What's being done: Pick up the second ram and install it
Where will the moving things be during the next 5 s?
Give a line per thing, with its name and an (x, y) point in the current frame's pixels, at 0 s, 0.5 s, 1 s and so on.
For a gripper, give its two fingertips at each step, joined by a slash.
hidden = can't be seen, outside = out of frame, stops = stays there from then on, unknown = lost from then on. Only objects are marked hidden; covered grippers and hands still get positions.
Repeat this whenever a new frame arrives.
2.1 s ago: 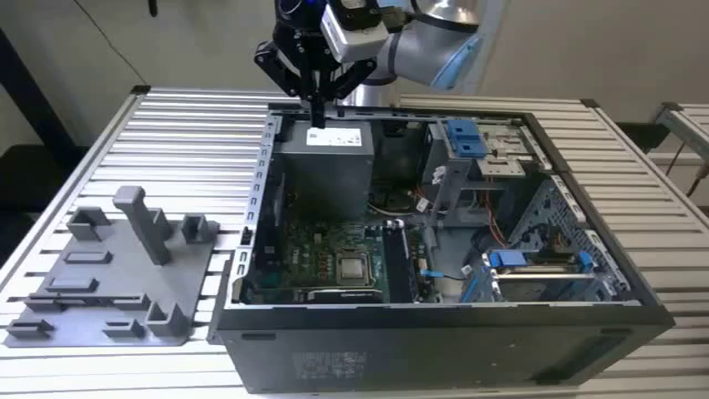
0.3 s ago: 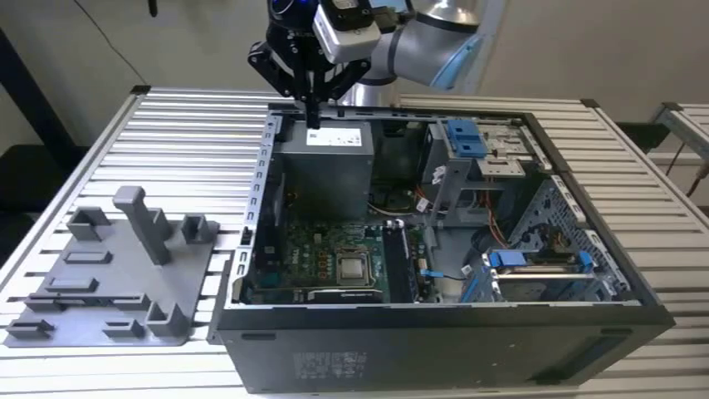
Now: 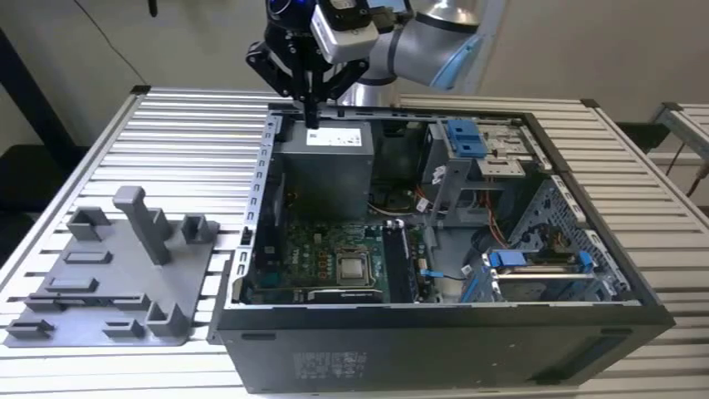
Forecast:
gripper: (311, 123)/(311, 123) (309, 124)/(309, 124) (304, 124)/(304, 124) (296, 125)/(296, 125) (289, 126)/(289, 126) (284, 127)/(283, 127) (278, 127)/(278, 127) (274, 128)/(273, 128) (269, 129)/(269, 129) (265, 129)/(265, 129) (262, 130)/(261, 130)

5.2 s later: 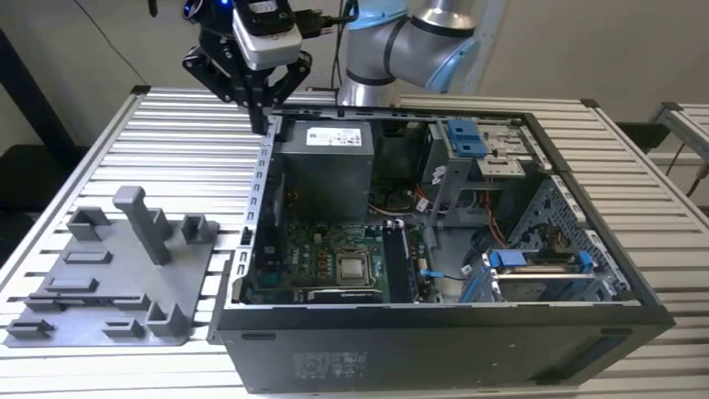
gripper: (261, 130)/(260, 130) (257, 130)/(257, 130) (255, 131)/(254, 131) (251, 131)/(251, 131) (248, 132)/(248, 132) (245, 132)/(244, 132) (237, 133)/(237, 133) (227, 135)/(227, 135) (220, 135)/(219, 135) (212, 136)/(211, 136) (209, 136)/(209, 136)

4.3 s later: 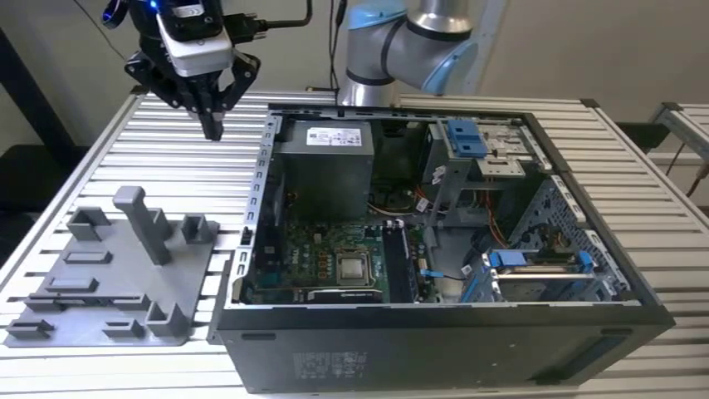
gripper: (214, 136)/(214, 136) (211, 136)/(210, 136) (209, 136)/(208, 136) (205, 138)/(205, 138) (190, 139)/(189, 139) (177, 140)/(176, 139) (162, 140)/(162, 140) (155, 141)/(154, 141) (146, 144)/(145, 144) (131, 145)/(130, 145) (114, 147)/(113, 147)

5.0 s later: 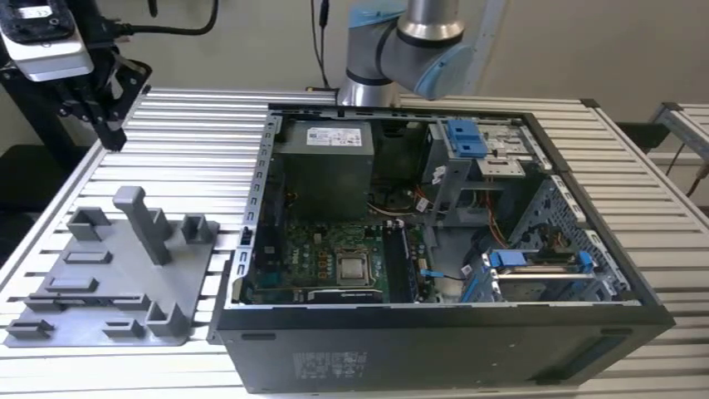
gripper: (114, 147)/(113, 147) (98, 148)/(98, 148) (88, 149)/(87, 149) (73, 150)/(73, 150) (58, 152)/(58, 152) (48, 152)/(48, 152) (48, 153)/(48, 153) (53, 157)/(52, 157) (47, 168)/(46, 168) (39, 180)/(39, 180) (34, 188)/(34, 188)

